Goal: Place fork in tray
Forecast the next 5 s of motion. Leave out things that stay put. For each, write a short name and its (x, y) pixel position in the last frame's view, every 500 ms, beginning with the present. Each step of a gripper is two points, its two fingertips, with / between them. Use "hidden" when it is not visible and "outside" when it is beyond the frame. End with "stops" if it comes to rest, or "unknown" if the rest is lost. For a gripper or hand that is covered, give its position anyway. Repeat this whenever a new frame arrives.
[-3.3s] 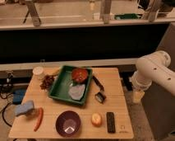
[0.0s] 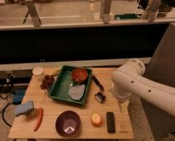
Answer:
robot's right gripper: (123, 111)/(108, 91) (118, 112)/(102, 94) (114, 111)/(98, 93) (105, 98)/(91, 83) (94, 94)/(81, 78) (82, 91)/(71, 75) (78, 90)/(70, 74) (74, 88)/(68, 73) (73, 86)/(69, 74) (71, 82)/(69, 79) (71, 83)/(68, 77)

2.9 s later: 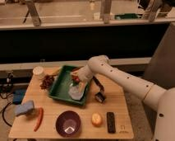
robot's right gripper: (79, 90)/(70, 74) (74, 89)/(67, 73) (74, 87)/(68, 73) (71, 83)/(69, 78) (70, 82)/(68, 78) (72, 84)/(68, 76) (73, 84)/(69, 76) (73, 84)/(69, 76) (74, 83)/(70, 76) stops

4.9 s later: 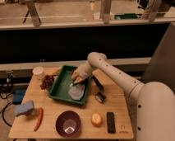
robot's right gripper: (75, 84)/(71, 76) (77, 86)/(70, 73) (75, 84)/(70, 74) (74, 83)/(71, 76) (75, 85)/(70, 74) (75, 83)/(71, 76) (76, 85)/(71, 75) (78, 86)/(71, 73) (78, 86)/(71, 72) (76, 85)/(71, 74) (74, 82)/(72, 77)

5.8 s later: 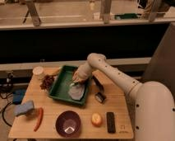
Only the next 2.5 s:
metal fork: hidden (71, 75) (67, 77) (65, 79) (65, 88) (65, 92)
robot's right gripper: (74, 81)/(73, 80) (70, 76)/(69, 75) (64, 77)/(64, 76) (62, 78)/(62, 77) (65, 83)/(58, 74) (68, 86)/(57, 71)

